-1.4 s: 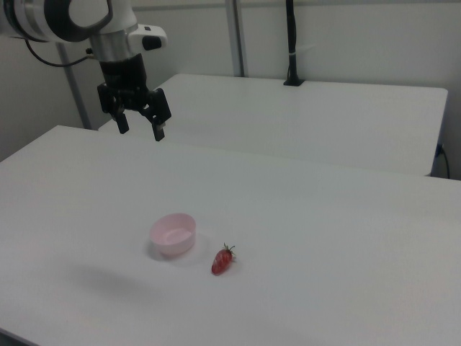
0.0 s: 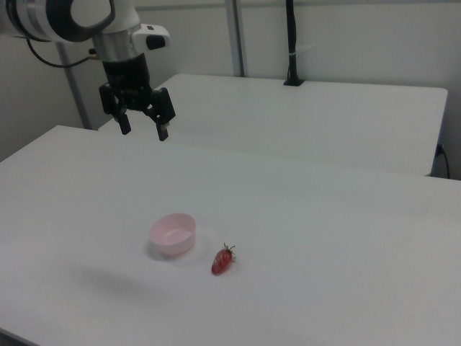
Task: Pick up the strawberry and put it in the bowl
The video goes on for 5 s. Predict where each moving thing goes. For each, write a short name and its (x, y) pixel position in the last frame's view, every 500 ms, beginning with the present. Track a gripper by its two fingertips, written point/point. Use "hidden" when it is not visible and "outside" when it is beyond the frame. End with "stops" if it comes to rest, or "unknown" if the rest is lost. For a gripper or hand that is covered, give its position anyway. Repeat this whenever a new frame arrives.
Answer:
red strawberry: (223, 261) (223, 261) (223, 261) (223, 261) (222, 261) (220, 261) (218, 261) (215, 259) (212, 257) (210, 254) (204, 242)
green strawberry leaf cap: (229, 252) (229, 252) (229, 252) (229, 252) (229, 252) hidden hidden hidden (217, 248) stops
gripper: (163, 138)/(130, 133) (191, 163)/(153, 158) (234, 212)/(197, 203) (251, 251)/(218, 237) (246, 259)/(216, 247) (234, 265)/(208, 253) (229, 266)/(214, 259) (219, 250)/(204, 244) (221, 257)/(201, 252) (218, 261)/(205, 257) (214, 244)/(201, 240)

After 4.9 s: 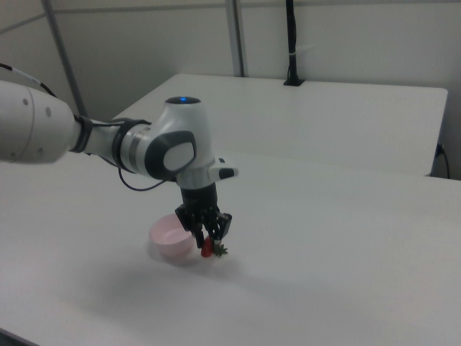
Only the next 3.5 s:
red strawberry: (208, 245) (188, 229) (178, 225) (183, 239) stops
gripper: (217, 251)/(204, 248) (191, 214)/(178, 212) (181, 227)/(166, 224) (190, 218)/(161, 210) (204, 189)/(176, 181) (200, 173)/(172, 164) (192, 155)/(163, 147) (188, 149)/(158, 141)

